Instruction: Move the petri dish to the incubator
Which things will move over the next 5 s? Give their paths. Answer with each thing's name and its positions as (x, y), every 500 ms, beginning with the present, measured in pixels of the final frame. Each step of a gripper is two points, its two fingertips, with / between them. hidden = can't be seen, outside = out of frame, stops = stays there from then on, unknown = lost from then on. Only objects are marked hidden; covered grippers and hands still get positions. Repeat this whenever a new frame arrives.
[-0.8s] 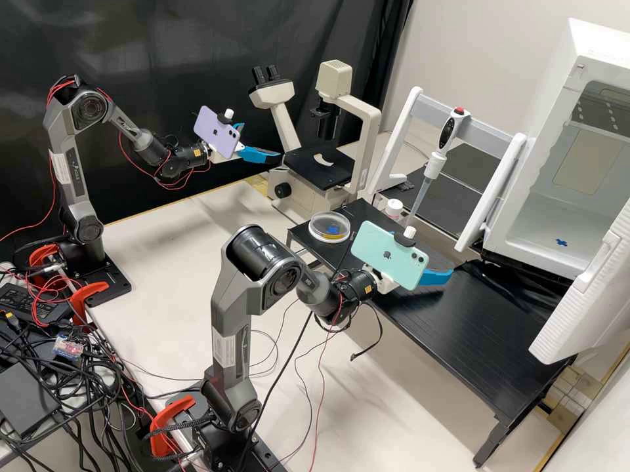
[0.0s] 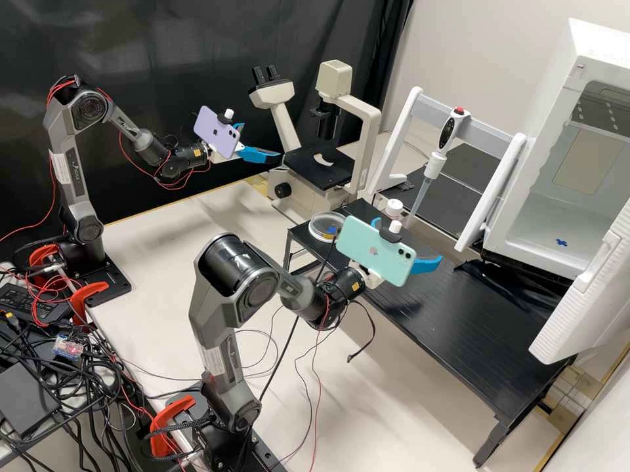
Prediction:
clear round petri dish: (330, 227) hidden (330, 227) (330, 227) (330, 227) (330, 227) (330, 227) (332, 227) (336, 227) (381, 244) (472, 265)
robot's right gripper: (441, 261)/(388, 225) (385, 220)/(325, 200) (364, 227)/(305, 210) (356, 234)/(299, 217) (365, 237)/(308, 220) (356, 234)/(323, 224) (357, 232)/(324, 223) (358, 232)/(324, 222) (359, 232)/(325, 222) (398, 248)/(365, 233) (491, 279)/(456, 253)

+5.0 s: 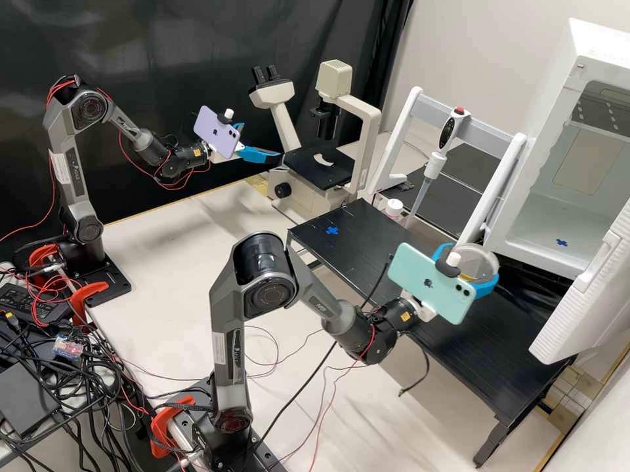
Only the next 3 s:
clear round petri dish: (472, 265) (539, 255) (570, 244) stops
robot's right gripper: (491, 279)/(456, 253) (571, 271)/(535, 242) (603, 250)/(568, 222) (594, 253)/(561, 227) (597, 266)/(543, 223) (594, 275)/(541, 230) (578, 278)/(523, 228)

